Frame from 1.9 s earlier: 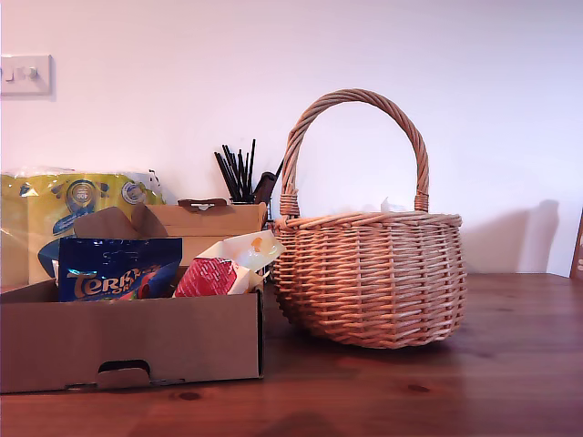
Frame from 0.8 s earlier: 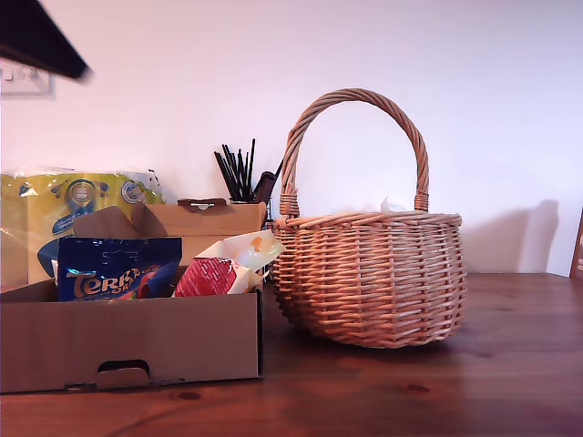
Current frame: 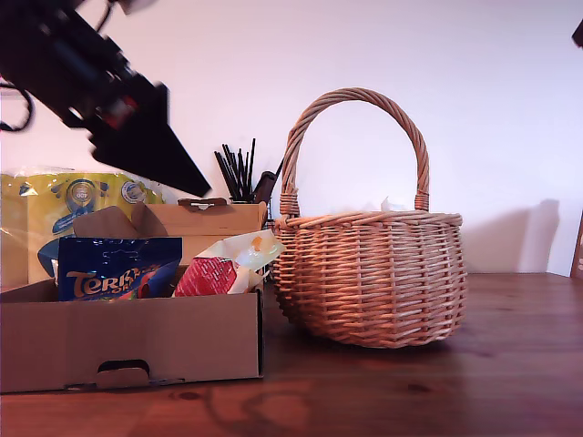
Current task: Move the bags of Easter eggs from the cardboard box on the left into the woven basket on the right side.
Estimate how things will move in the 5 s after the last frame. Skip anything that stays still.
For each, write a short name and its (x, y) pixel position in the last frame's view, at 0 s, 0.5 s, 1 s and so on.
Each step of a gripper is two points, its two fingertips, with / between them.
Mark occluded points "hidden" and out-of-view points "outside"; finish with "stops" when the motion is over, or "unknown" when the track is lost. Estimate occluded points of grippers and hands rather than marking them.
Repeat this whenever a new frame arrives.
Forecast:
red and cream egg bag: (217, 285) (217, 285) (218, 291) (217, 297) (212, 300) (205, 276) (192, 253) (204, 207) (315, 115) (390, 118) (384, 164)
blue Terry's egg bag: (118, 297) (118, 297) (118, 297) (113, 299) (110, 300) (106, 301) (105, 300) (107, 299) (111, 298) stops
left gripper: (202, 197)/(210, 188) (222, 276)/(230, 267) (230, 310)/(236, 297) (228, 323)/(234, 307) (220, 324)/(226, 312) (213, 290)/(219, 280) (205, 252)/(211, 243) (219, 198)/(223, 187) (323, 102)/(322, 92) (390, 106)/(386, 96) (386, 160)/(389, 137)
right gripper: (579, 47)/(572, 37) (575, 66)/(566, 56) stops

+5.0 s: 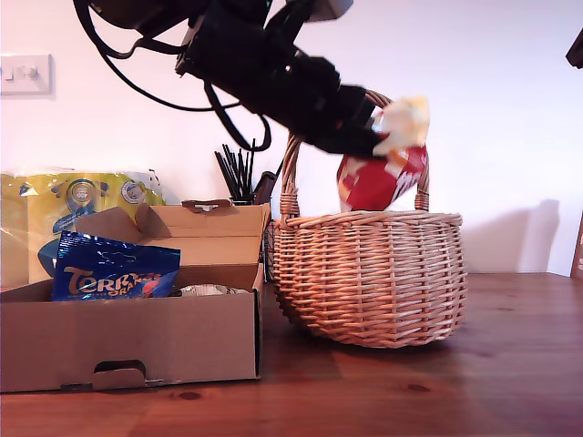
red and cream egg bag: (384, 164) (381, 184) hidden hidden hidden hidden hidden hidden hidden hidden hidden
blue Terry's egg bag: (113, 298) (113, 298) (113, 298) (113, 298) (113, 298) (113, 298) (115, 295) (121, 289) (130, 287) (145, 291) (158, 263)
left gripper: (386, 160)/(389, 137) (383, 170)/(382, 155) (384, 169)/(389, 159) (345, 109)/(351, 101) (211, 102)/(217, 94) (92, 160)/(99, 153) (90, 222)/(92, 218) (102, 246)/(90, 250) (120, 274)/(102, 280) (147, 307)/(132, 307) (162, 279)/(148, 279)
right gripper: (576, 68)/(566, 57) (577, 70)/(567, 59) (577, 70)/(567, 59) (570, 66)/(559, 55) (560, 61)/(548, 49) (554, 59)/(542, 45) stops

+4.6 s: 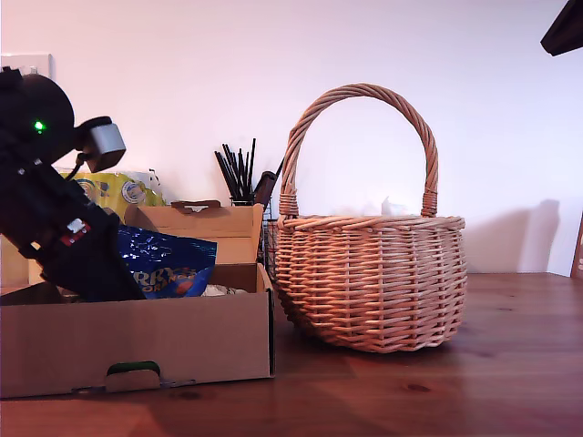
blue Terry's egg bag: (148, 292) (161, 256) (174, 219) (211, 183) (283, 148) (355, 112) (370, 148) (370, 181) (345, 235) (322, 248) (322, 248)
left gripper: (152, 314)/(138, 312) (164, 271)/(151, 271) (176, 227)/(163, 229) (212, 188)/(201, 189) (286, 154)/(277, 151) (359, 121)/(354, 112) (377, 174)/(374, 161) (377, 219)/(375, 203) (407, 194)/(364, 197) (385, 143)/(355, 139) (247, 131)/(246, 123)

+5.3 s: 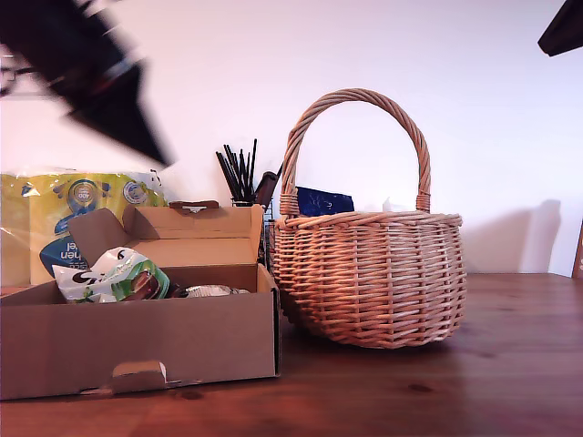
white and green egg bag: (111, 290) (111, 290) (110, 296) (104, 306) (95, 302) (102, 257) (196, 175) (346, 110) (369, 127) (363, 172) (366, 229)
white egg bag with barcode: (210, 314) (210, 314) (210, 314) (208, 314) (202, 316) (185, 319) stops
cardboard box: (140, 310) (140, 310) (140, 310) (140, 310) (132, 312) (121, 319) stops
left gripper: (168, 167)/(172, 160) (142, 223)/(148, 216) (145, 285)/(150, 275) (129, 322)/(135, 311) (121, 314)/(129, 304) (127, 256)/(141, 242) (214, 157)/(193, 162) (367, 105)/(360, 92) (390, 130)/(385, 116) (381, 152)/(367, 142) (377, 147)/(350, 136)
right gripper: (549, 56)/(537, 43) (544, 74)/(532, 61) (543, 76)/(531, 62) (540, 74)/(528, 61) (539, 74)/(527, 61) stops

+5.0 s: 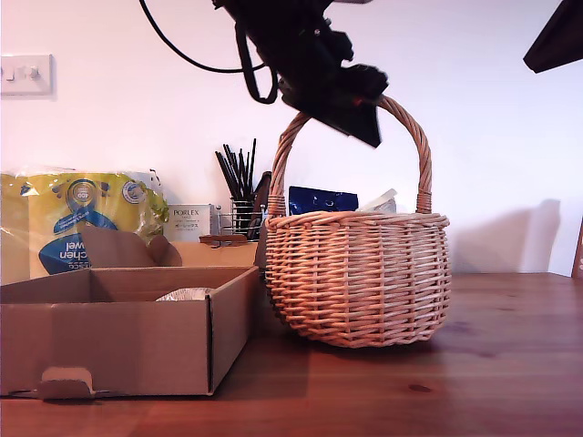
white egg bag with barcode: (181, 320) (181, 320) (181, 320) (181, 320) (181, 320) (181, 320) (178, 323) (174, 325) (169, 320) (203, 273) (263, 197)
left gripper: (377, 147)/(350, 136) (365, 143)/(351, 134) (176, 202)/(182, 194) (174, 242)/(182, 234) (195, 270)/(203, 262) (209, 293)/(218, 283) (204, 315)/(215, 304) (194, 332)/(206, 320) (186, 328)/(195, 318) (218, 276)/(224, 266) (278, 193)/(281, 182)

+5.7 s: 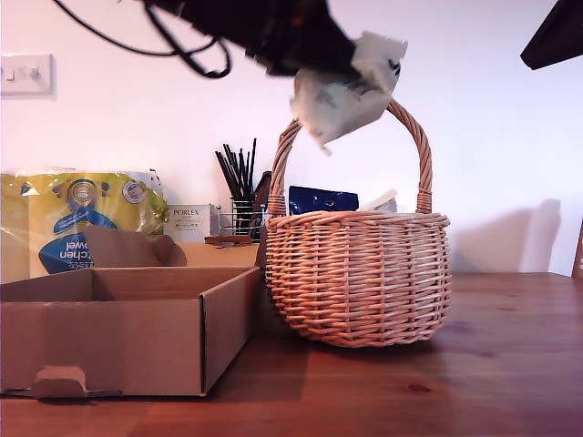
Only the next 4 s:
white egg bag with barcode: (347, 91) (341, 135) (345, 167) (343, 196) (329, 231) stops
left gripper: (362, 77)/(360, 64) (363, 138)/(363, 126) (364, 157)/(363, 148) (364, 172)/(342, 169) (370, 185)/(346, 181) (332, 152)/(338, 144) (224, 81)/(231, 73) (65, 57)/(72, 49) outside
right gripper: (533, 70)/(521, 56) (533, 70)/(521, 56) (533, 70)/(521, 56) (533, 70)/(521, 56) (533, 69)/(521, 56) (528, 51)/(518, 38) (516, 22)/(508, 9) outside outside

